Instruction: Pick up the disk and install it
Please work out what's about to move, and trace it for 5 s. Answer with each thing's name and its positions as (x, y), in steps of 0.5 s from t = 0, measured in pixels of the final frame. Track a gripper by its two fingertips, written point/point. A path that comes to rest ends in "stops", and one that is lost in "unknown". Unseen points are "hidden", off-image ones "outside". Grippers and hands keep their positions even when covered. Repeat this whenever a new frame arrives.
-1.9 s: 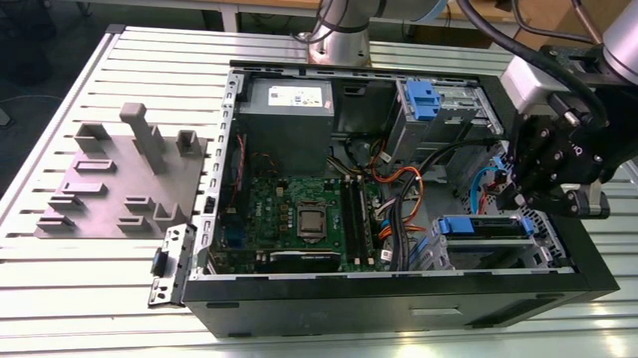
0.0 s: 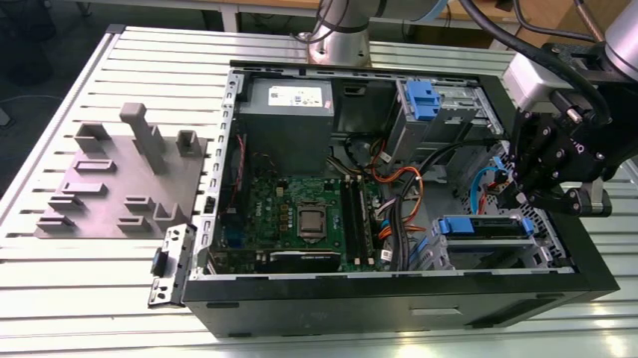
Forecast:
gripper: (509, 203)/(509, 203) (509, 203)/(509, 203) (514, 202)/(514, 203) (519, 199)/(519, 199) (522, 193)/(522, 194) (520, 184)/(520, 184) (518, 178)/(518, 179) (518, 178)/(518, 179) (518, 180)/(518, 180) (519, 182)/(520, 183) (518, 182)/(521, 187)

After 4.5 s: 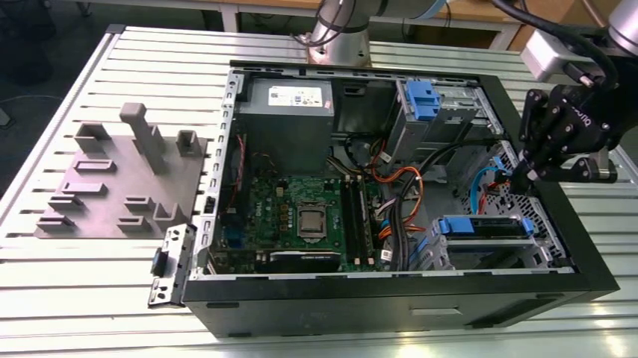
gripper: (519, 182)/(520, 183) (518, 182)/(521, 187) (516, 182)/(521, 191) (513, 179)/(520, 193) (511, 180)/(518, 194) (513, 185)/(516, 190) (511, 185)/(513, 190) (508, 186)/(511, 190) (509, 189)/(511, 193) (511, 196)/(514, 200) (512, 199)/(514, 204)

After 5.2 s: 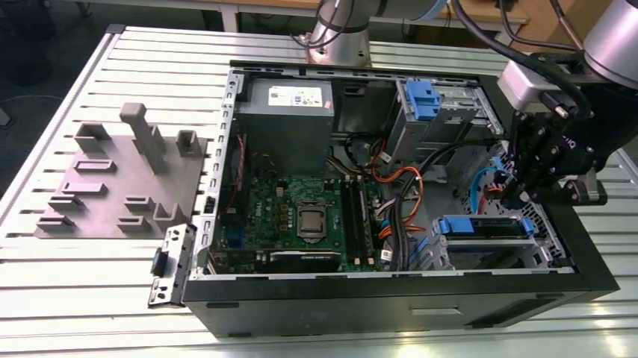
gripper: (511, 200)/(513, 204) (510, 202)/(512, 206) (511, 202)/(513, 207) (509, 207)/(511, 212) (505, 209)/(508, 214) (504, 210)/(507, 215) (504, 212)/(506, 217) stops

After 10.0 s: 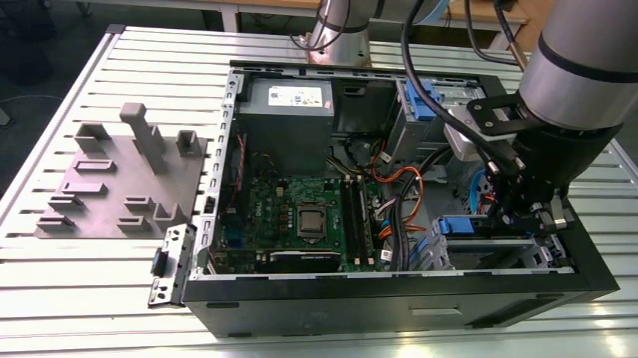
gripper: (498, 218)/(501, 224) (498, 215)/(503, 225) (501, 212)/(507, 222) (503, 210)/(508, 220) (506, 214)/(506, 216) (506, 215)/(506, 215) (506, 214)/(506, 215) (506, 214)/(506, 215) (506, 213)/(507, 213) (512, 208)/(512, 208) (516, 203)/(517, 203)

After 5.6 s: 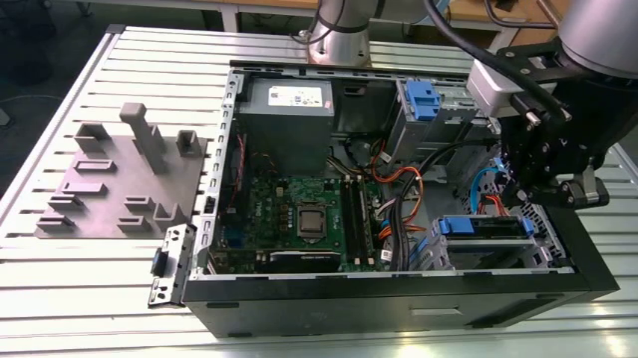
gripper: (512, 201)/(513, 201) (512, 201)/(512, 201) (512, 201)/(512, 201) (512, 200)/(512, 201) (510, 199)/(510, 199) (509, 197)/(509, 198) (506, 191)/(507, 192) (504, 185)/(504, 186) (501, 178)/(501, 179) (500, 172)/(501, 173) (498, 168)/(499, 169)

